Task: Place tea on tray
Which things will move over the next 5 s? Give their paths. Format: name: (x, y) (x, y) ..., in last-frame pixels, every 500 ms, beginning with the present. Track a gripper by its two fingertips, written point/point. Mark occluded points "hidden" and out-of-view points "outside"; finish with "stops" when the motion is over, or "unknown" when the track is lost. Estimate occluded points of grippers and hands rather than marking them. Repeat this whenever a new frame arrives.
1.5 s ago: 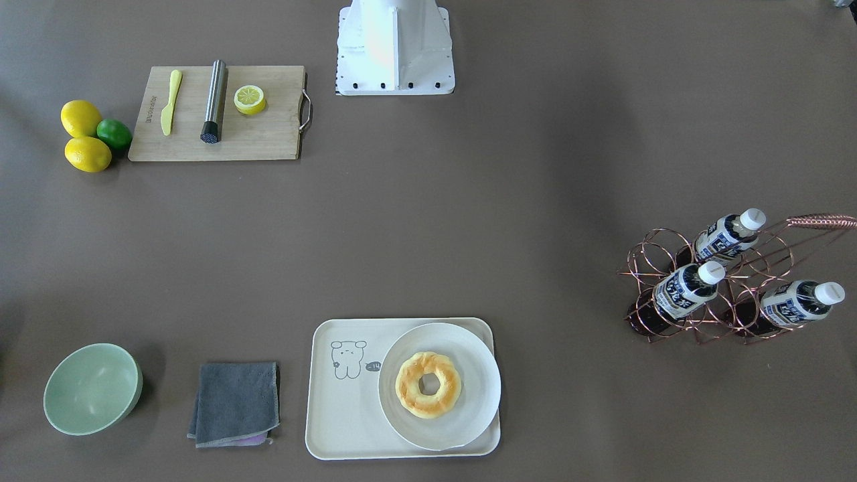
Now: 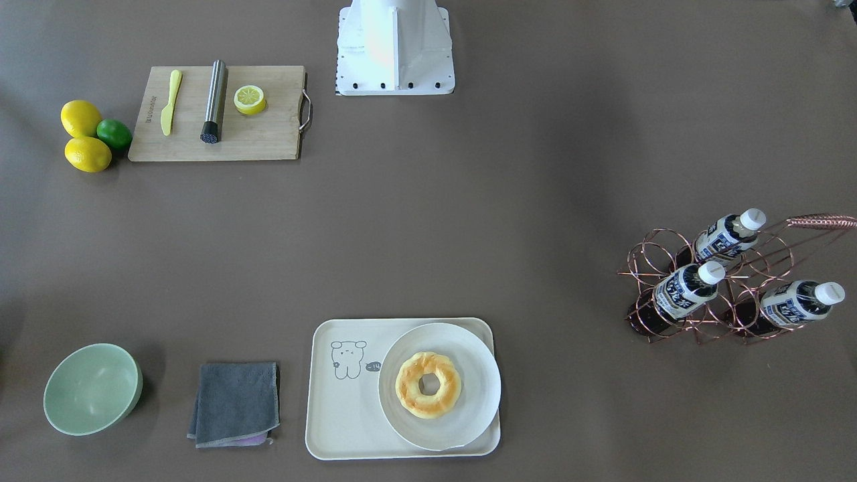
dark tea bottle with white cap: (718, 241) (718, 241) (718, 241) (718, 241) (718, 241) (718, 241) (717, 241) (727, 238) (749, 223) (726, 201) (638, 182)
robot's left gripper: outside outside/(835, 140) (849, 179)/(792, 171) (802, 207)/(747, 198) (785, 220)/(734, 212) (772, 226)/(738, 221) (761, 229)/(742, 227) (764, 226)/(745, 224) (822, 207)/(800, 205) (842, 159)/(819, 157) (768, 118)/(748, 116)

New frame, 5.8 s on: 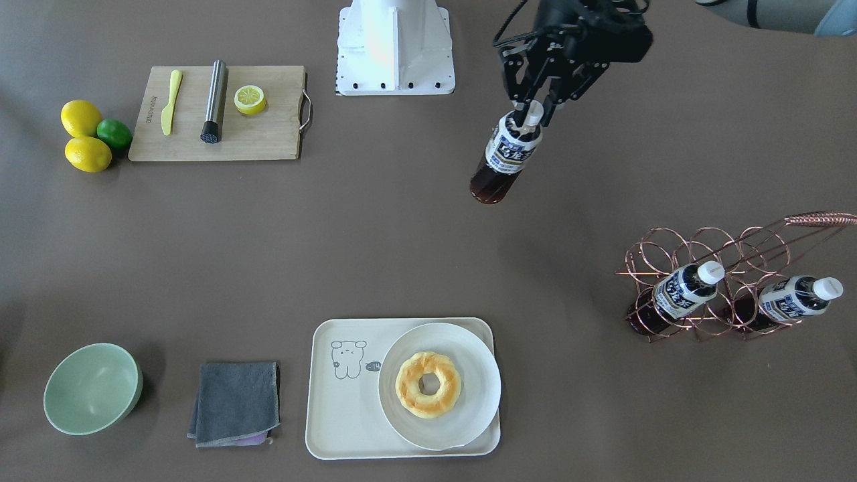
dark tea bottle with white cap: (506, 154) (453, 165) (407, 174) (403, 177) (395, 180) stops
robot's left gripper: (551, 121)/(529, 121) (450, 144)/(429, 146) (419, 146)/(400, 149) (416, 145)/(395, 148) (431, 130)/(377, 135) (468, 124)/(414, 125) (565, 143)/(513, 141) (655, 160)/(606, 153) (682, 157)/(635, 149) (689, 154)/(642, 144) (691, 152)/(643, 143)
robot's right gripper: outside outside outside outside outside (59, 166)/(3, 185) (265, 138)/(215, 151) (393, 104)/(341, 113) (417, 113)/(365, 121) (416, 140)/(367, 146) (404, 149)/(383, 151)

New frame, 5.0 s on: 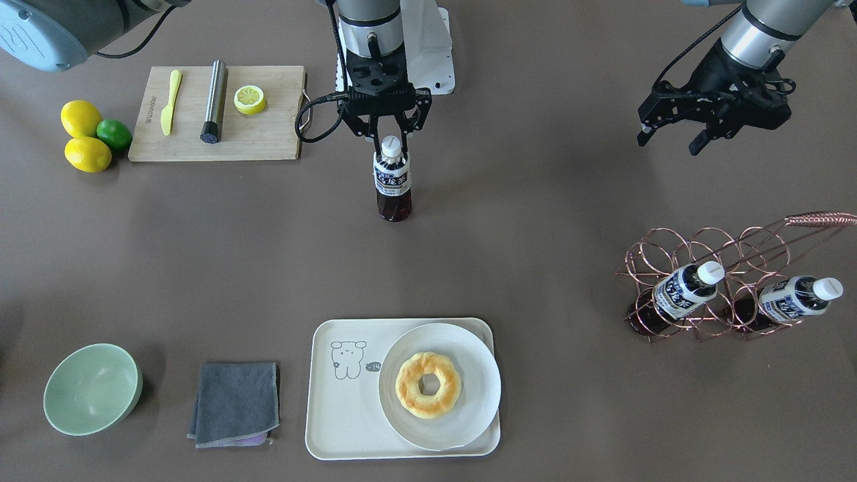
dark tea bottle with white cap: (392, 181) (383, 210) (373, 239) (360, 285) (343, 342) (337, 362) (333, 367) stops
robot's left gripper: (690, 151)/(643, 142) (691, 153)/(644, 144) (718, 136)/(672, 128) (758, 120)/(716, 112) (772, 111)/(733, 101) (775, 110)/(736, 101) (776, 112)/(737, 102) (779, 117)/(742, 107) (839, 135)/(796, 124) outside outside
robot's right gripper: (406, 149)/(381, 151) (407, 152)/(387, 155) (388, 198)/(366, 200) (363, 293)/(338, 294) (346, 339)/(321, 341) (342, 348)/(318, 350) (345, 348)/(316, 350) (317, 340)/(246, 349) (130, 309)/(51, 327) outside outside

